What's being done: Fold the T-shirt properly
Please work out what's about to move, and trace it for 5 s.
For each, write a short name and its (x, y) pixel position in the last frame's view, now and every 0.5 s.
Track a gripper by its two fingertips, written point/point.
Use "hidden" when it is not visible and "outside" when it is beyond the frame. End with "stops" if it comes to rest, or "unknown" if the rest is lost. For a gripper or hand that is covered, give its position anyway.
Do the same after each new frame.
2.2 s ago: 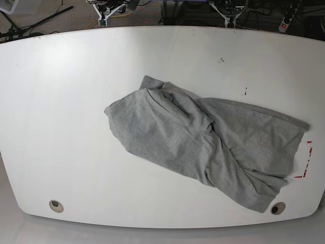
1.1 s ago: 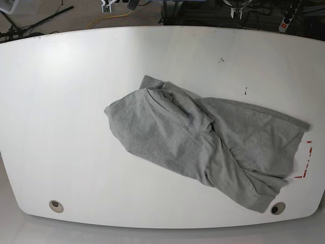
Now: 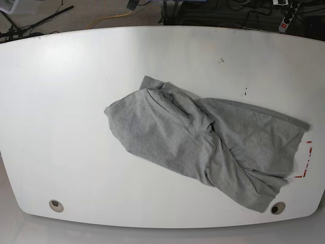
grey T-shirt: (211, 140) (211, 140) (211, 140) (211, 140) (211, 140) (211, 139) (210, 136) (209, 135) (207, 134) (195, 142) (182, 151)
robot's left gripper: (277, 8)/(259, 8) (296, 35)/(278, 37) (297, 52)/(279, 55) (306, 65)/(287, 65) (305, 73)/(286, 72) (315, 105)/(296, 108) (318, 118)/(297, 124) (312, 128)/(291, 135) (296, 137)/(292, 138) (300, 134)/(298, 134) (308, 158)/(306, 158)
robot's right gripper: outside (118, 30)/(109, 32) (141, 59)/(119, 67) (155, 89)/(133, 102) (151, 101)/(137, 109) (148, 98)/(147, 99) (146, 87)/(145, 88) (146, 87)/(146, 87) (128, 92)/(128, 92) (93, 124)/(92, 124) (77, 182)/(76, 182)

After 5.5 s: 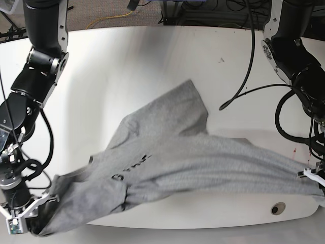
grey T-shirt: (170, 160) (173, 152) (175, 139) (177, 111) (182, 107) (183, 106) (183, 106) (183, 106) (183, 106) (185, 107) (190, 118)
robot's left gripper: outside (322, 192)/(320, 192) (315, 124)/(313, 123) (302, 81)/(301, 80) (309, 76)/(284, 68) (316, 109)/(288, 101) (285, 154)/(261, 153) (262, 151)/(239, 150) (240, 149)/(231, 148) (244, 150)/(243, 149) (263, 169)/(263, 169)
robot's right gripper: (34, 237)/(33, 237) (20, 220)/(19, 220) (39, 138)/(39, 139) (53, 94)/(52, 94) (59, 84)/(58, 85) (54, 83)/(53, 83) (57, 84)/(56, 84) (61, 83)/(60, 83) (60, 84)/(60, 84) (58, 90)/(57, 90) (56, 132)/(55, 132)

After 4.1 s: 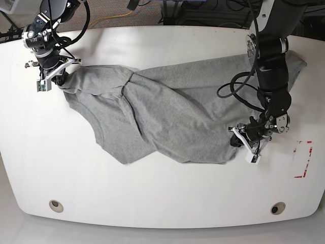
grey T-shirt: (183, 106) (186, 107) (190, 121) (196, 179) (192, 175) (189, 171) (185, 148) (182, 121) (179, 99) (174, 111) (168, 139)
robot's left gripper: (235, 148)/(233, 147) (248, 157)/(247, 156) (269, 169)/(269, 169) (310, 213)/(309, 213) outside (314, 229)/(313, 229) (287, 150)/(287, 150) (280, 89)/(280, 89) (297, 64)/(297, 64) (287, 103)/(287, 103) (263, 175)/(263, 175)
robot's right gripper: (60, 84)/(59, 84) (55, 94)/(54, 94) (55, 143)/(55, 143) (42, 211)/(41, 211) outside (19, 204)/(18, 204) (43, 128)/(42, 128) (54, 91)/(53, 91) (65, 73)/(65, 74) (66, 105)/(65, 105) (38, 163)/(37, 163)

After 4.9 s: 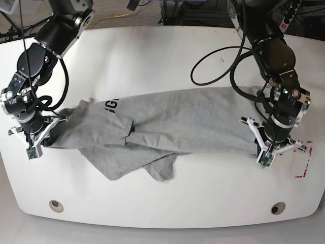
grey T-shirt: (168, 127) (171, 185) (171, 198) (166, 160) (166, 132) (171, 121) (176, 110) (179, 109) (182, 108) stops
robot's left gripper: (263, 159)/(262, 159) (305, 241)/(304, 240) outside (282, 196)/(281, 196) (271, 121)/(270, 120) (271, 78)/(270, 78) (279, 79)/(279, 79) (280, 80)/(279, 80) (284, 81)/(284, 81) stops
robot's right gripper: (46, 150)/(45, 150) (24, 225)/(23, 225) (17, 227)/(17, 227) (41, 152)/(40, 152) (51, 109)/(50, 109) (54, 88)/(53, 88) (56, 95)/(55, 95) (68, 102)/(62, 103) (79, 83)/(61, 85) (91, 75)/(74, 77) (102, 79)/(86, 81)

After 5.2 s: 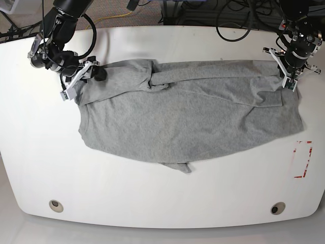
grey T-shirt: (182, 108) (180, 105) (180, 103) (181, 100) stops
robot's left gripper: (284, 81)/(283, 81) (284, 81)/(283, 81) (291, 82)/(290, 82) stops
robot's right gripper: (103, 79)/(93, 80) (93, 72)/(92, 73) (92, 75)/(91, 76) (100, 58)/(88, 61) (100, 42)/(88, 44) (112, 49)/(100, 50) (104, 46)/(104, 46) (103, 26)/(102, 26) (110, 32)/(93, 36) (107, 45)/(92, 48) (113, 41)/(103, 42)

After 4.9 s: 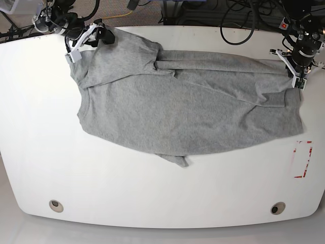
grey T-shirt: (180, 98) (180, 98) (180, 99) (181, 100) (182, 100) (183, 100) (185, 99) (187, 99) (187, 99) (180, 93) (175, 84)
robot's left gripper: (293, 81)/(292, 81) (293, 81)/(292, 81) (293, 81)/(292, 81) (292, 81)/(292, 81) (293, 80)/(293, 80) (291, 75)/(290, 75) (295, 74)/(295, 74) (294, 78)/(293, 78) (294, 77)/(293, 77) (292, 71)/(291, 71) (297, 59)/(288, 56)
robot's right gripper: (111, 41)/(101, 42) (113, 43)/(104, 44) (105, 38)/(105, 38) (102, 78)/(102, 78) (96, 106)/(96, 106) (96, 124)/(90, 123) (84, 93)/(66, 95) (76, 65)/(61, 66) (94, 61)/(82, 63) (73, 53)/(71, 54) (67, 49)/(66, 50)

